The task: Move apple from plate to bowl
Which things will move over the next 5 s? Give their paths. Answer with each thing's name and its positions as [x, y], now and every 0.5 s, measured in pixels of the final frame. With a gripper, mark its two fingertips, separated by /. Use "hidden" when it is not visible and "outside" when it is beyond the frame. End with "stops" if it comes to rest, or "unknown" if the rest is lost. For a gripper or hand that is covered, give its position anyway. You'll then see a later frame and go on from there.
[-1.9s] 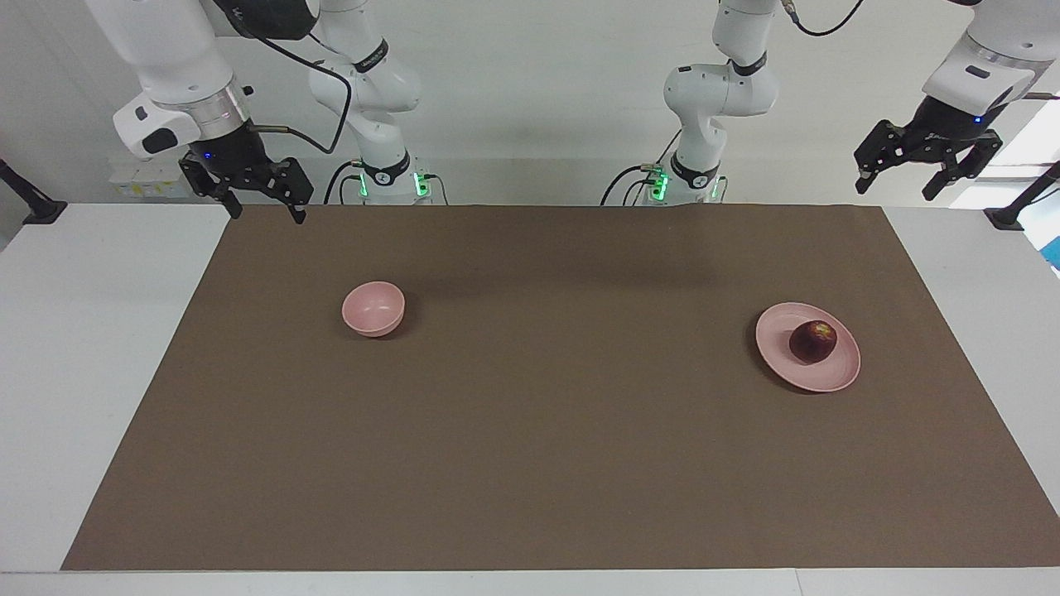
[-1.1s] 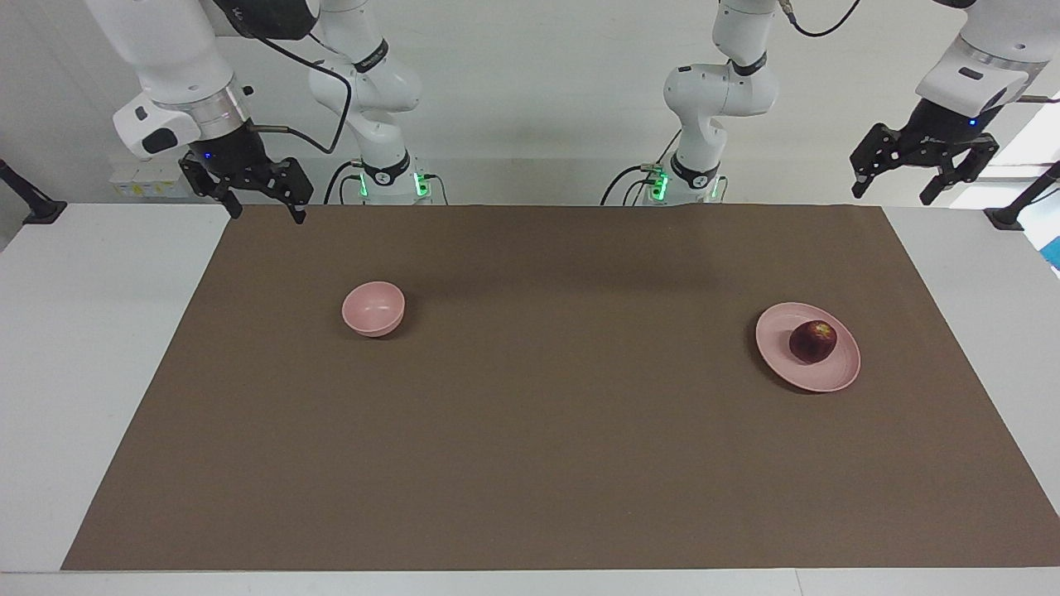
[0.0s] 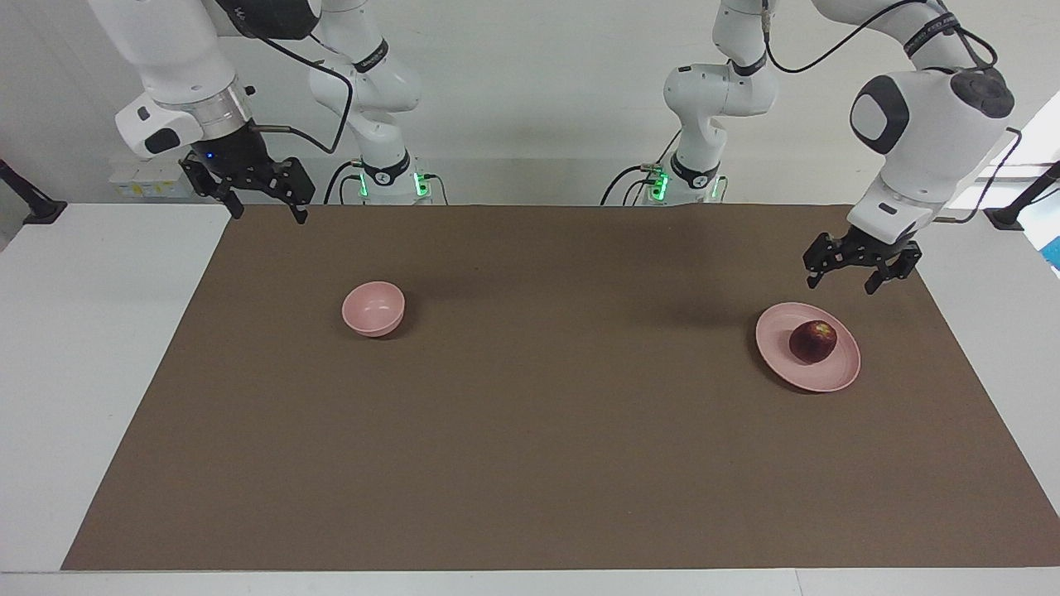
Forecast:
dark red apple: [813, 341] [812, 341] [816, 341] [821, 341] [823, 342] [817, 332] [756, 320] [696, 308] [646, 298] [642, 295] [641, 289]
robot's left gripper: [805, 304]/[856, 308] [797, 341]/[844, 343] [810, 347]/[842, 348] [815, 345]/[847, 347] [816, 346]/[848, 348] [780, 311]/[810, 317] [689, 293]/[713, 303] [645, 295]/[668, 305] [646, 295]/[669, 305] [641, 293]/[664, 303] [630, 289]/[653, 299]
robot's right gripper: [249, 217]/[309, 221] [290, 241]/[346, 241] [334, 260]/[387, 257] [397, 268]/[444, 269] [458, 266]/[500, 273] [500, 263]/[536, 276] [573, 257]/[603, 280] [599, 269]/[626, 294] [602, 272]/[626, 300] [602, 282]/[622, 312] [627, 278]/[645, 308]

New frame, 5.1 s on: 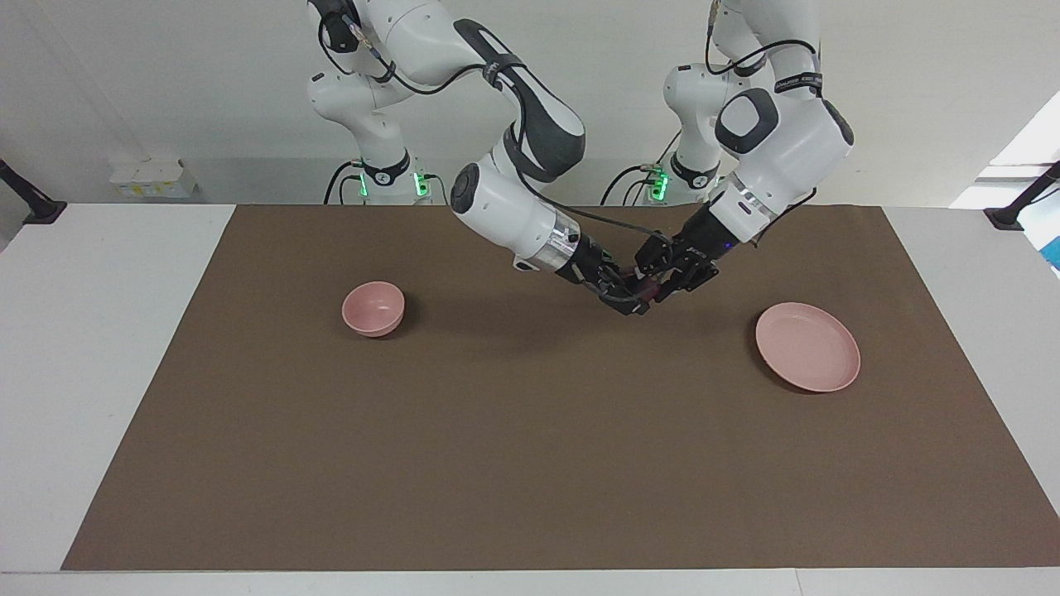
dark red apple: [641, 288] [641, 288] [634, 289] [532, 305] [467, 317] [400, 321] [377, 313] stops
robot's left gripper: [630, 289]/[653, 299] [629, 289]/[651, 298] [634, 282]/[673, 297] [700, 296]/[751, 305] [766, 236]/[826, 242] [794, 198]/[854, 203] [810, 187]/[871, 193] stops
robot's right gripper: [628, 281]/[644, 308] [627, 283]/[641, 307] [578, 295]/[592, 319] [516, 302]/[539, 319] [457, 318]/[491, 324] [380, 327]/[419, 327] [359, 318]/[394, 316] [364, 321]/[397, 319] [343, 308]/[391, 306] [301, 275]/[356, 274] [275, 231]/[332, 230]

